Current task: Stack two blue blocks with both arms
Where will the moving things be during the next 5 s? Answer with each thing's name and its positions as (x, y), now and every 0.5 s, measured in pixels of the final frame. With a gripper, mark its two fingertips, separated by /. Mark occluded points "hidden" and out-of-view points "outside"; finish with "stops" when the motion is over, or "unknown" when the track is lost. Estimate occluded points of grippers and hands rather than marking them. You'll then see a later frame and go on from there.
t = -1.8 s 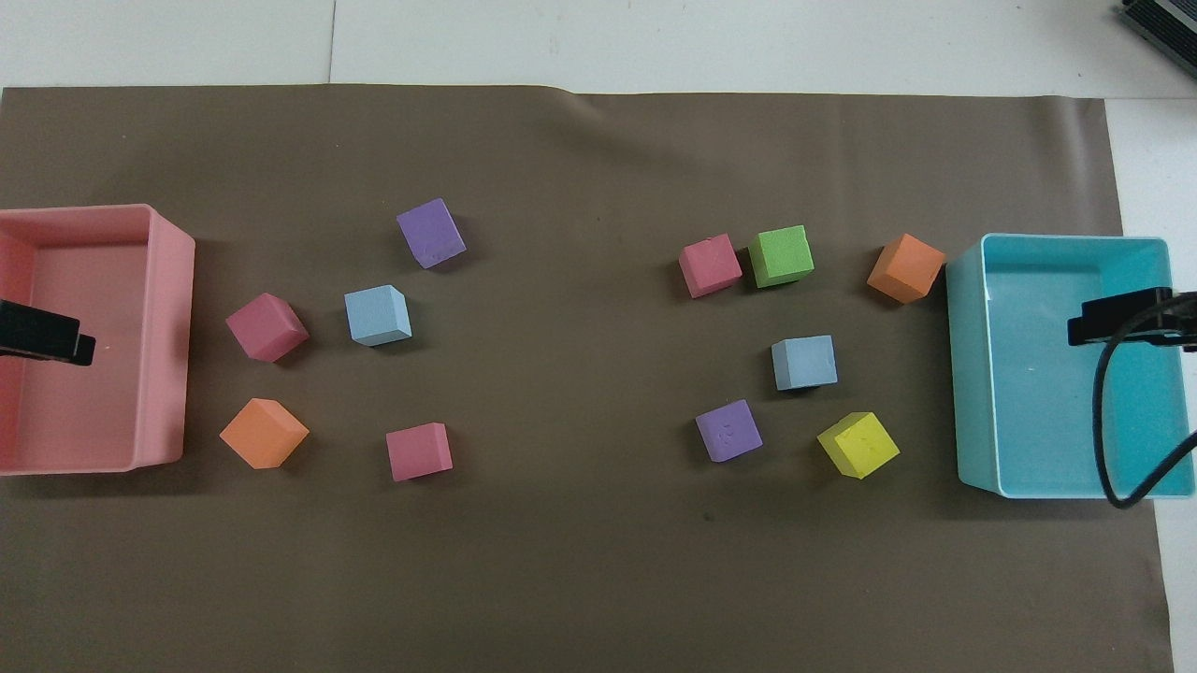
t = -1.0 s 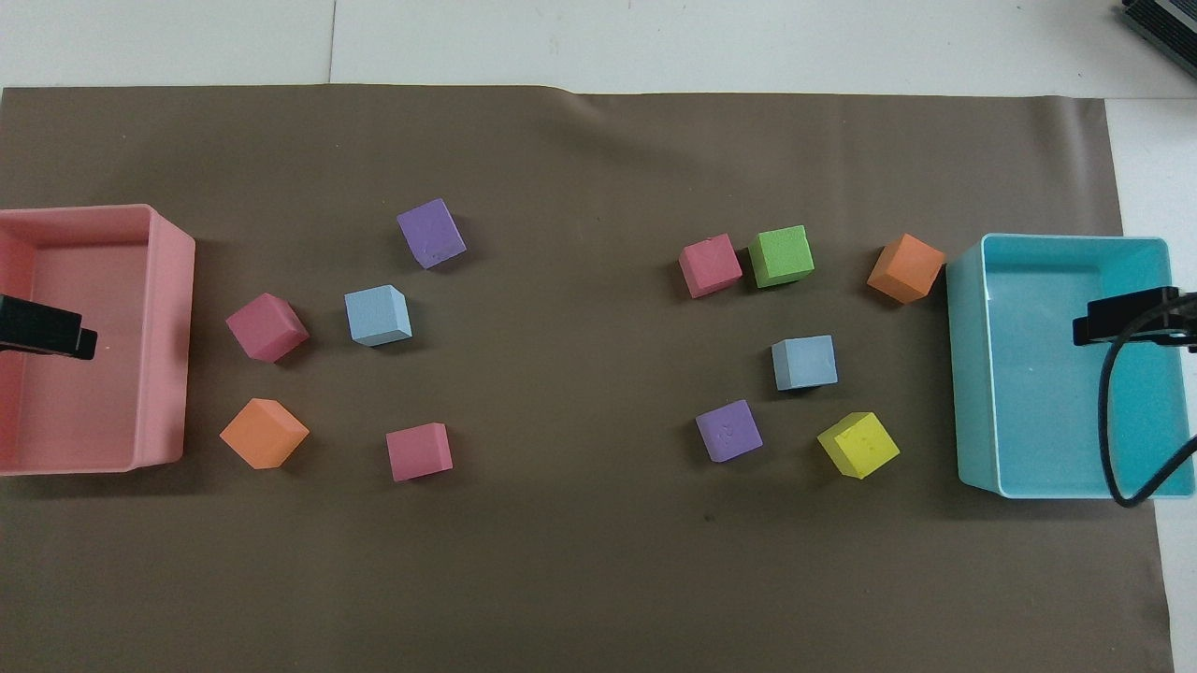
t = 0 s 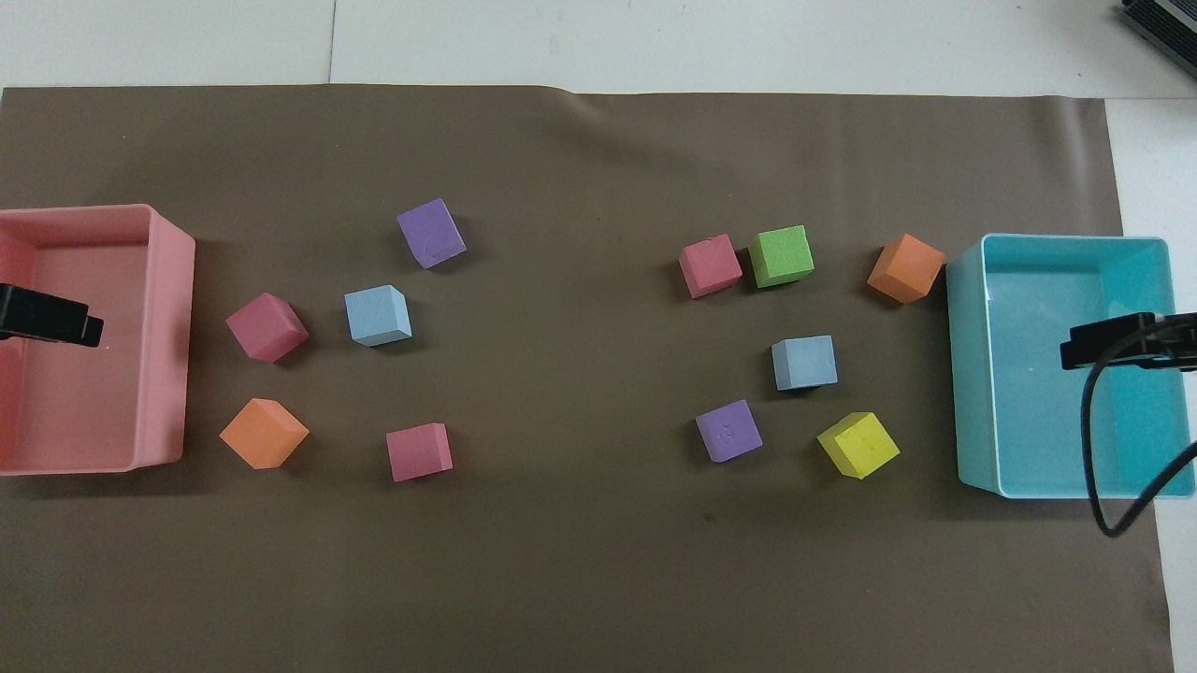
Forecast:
light blue block: (804, 363) (804, 363) (804, 363) (804, 363) (804, 363) (804, 363) (804, 363) (804, 363) (823, 344) (751, 333) hidden
robot's left gripper: (83, 331)/outside (80, 316)/outside (90, 295)/outside (90, 293)/outside (90, 293)/outside (89, 293)/outside (88, 287)/outside stops
robot's right gripper: (1183, 356)/(1072, 354) (1150, 366)/(1047, 368) (1138, 368)/(1036, 370) (1103, 373)/(1004, 375) (989, 370)/(906, 378) (878, 351)/(809, 366) (844, 359)/(782, 375) (828, 375)/(788, 384) (844, 360)/(803, 369) (784, 349)/(742, 354) (637, 362)/(597, 362)

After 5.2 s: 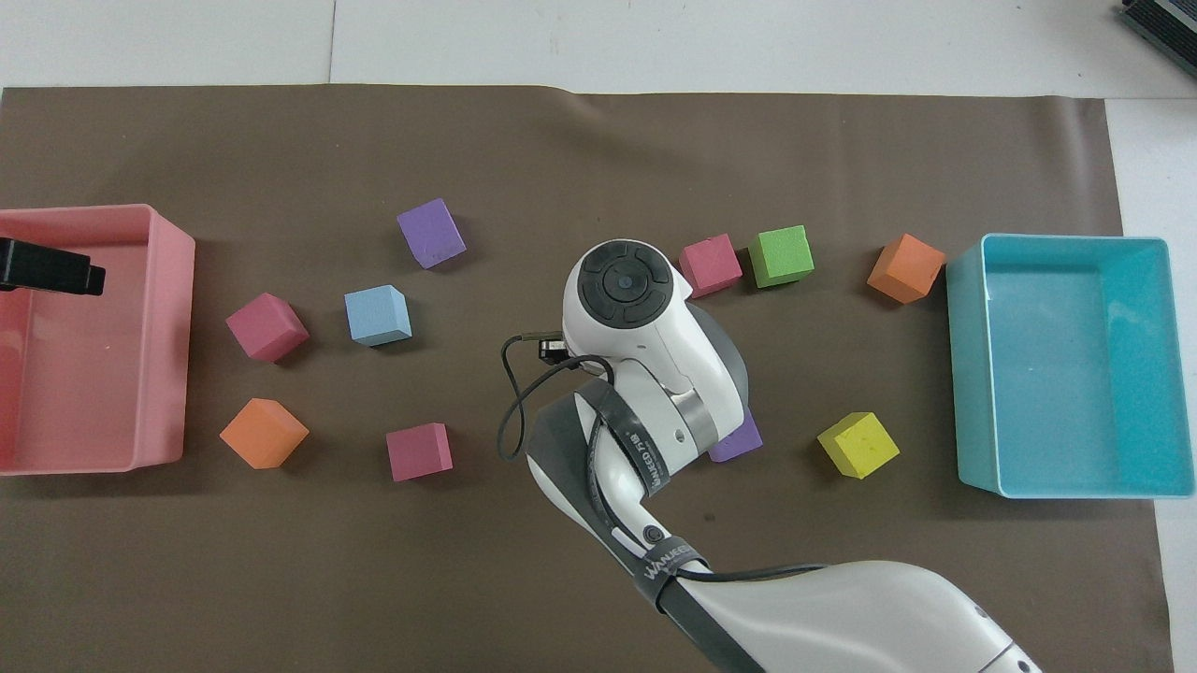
light blue block: (378, 316) (378, 316) (378, 316) (378, 316) (378, 316) (378, 316) (388, 316) (385, 316) (422, 313) (497, 333) hidden
robot's left gripper: (86, 278)/outside (86, 278)/outside (86, 275)/outside (121, 254)/(13, 243) (270, 259)/(186, 255) (387, 292)/(318, 295) (428, 305)/(364, 314) (407, 305)/(366, 310) (414, 292)/(367, 297) (545, 329)/(498, 333) (580, 335)/(536, 338)
robot's right gripper: (618, 357)/(579, 357) (594, 378)/(556, 380) (595, 382)/(558, 385) (611, 375)/(542, 379) (645, 343)/(569, 341) (663, 314)/(610, 314) (639, 321)/(637, 320) (635, 338)/(635, 338) (629, 347)/(629, 347) (628, 356)/(628, 356) (628, 359)/(628, 359)

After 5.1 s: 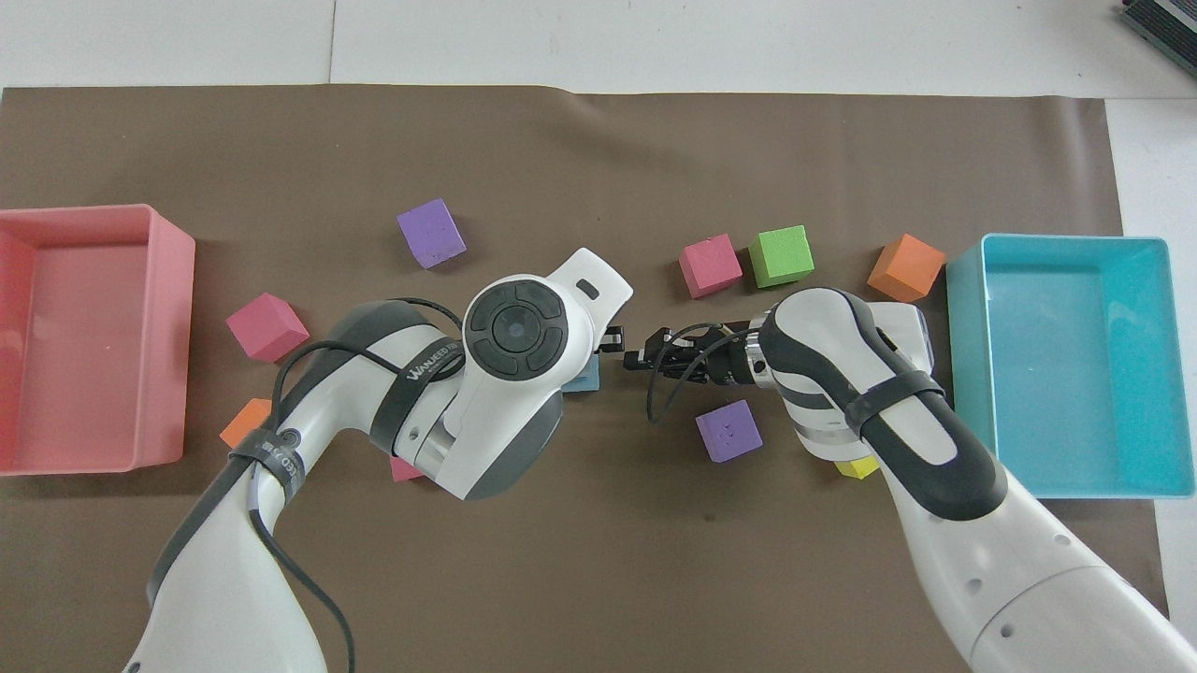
robot's left gripper: (587, 341)/(543, 343) (594, 351)/(552, 353) (594, 354)/(547, 356) (605, 343)/(533, 347) (476, 335)/(388, 337) (223, 298)/(119, 289) (65, 317)/outside (61, 318)/outside (78, 328)/outside (61, 339)/outside (51, 339)/outside
robot's right gripper: (626, 361)/(626, 360) (624, 362)/(624, 362) (624, 362)/(624, 362) (625, 360)/(625, 360) (614, 358)/(614, 357) (632, 343)/(631, 343) (697, 344)/(673, 342) (854, 337)/(786, 348) (986, 342)/(912, 343) (1094, 325)/(1008, 316) (1193, 342)/(1088, 329)

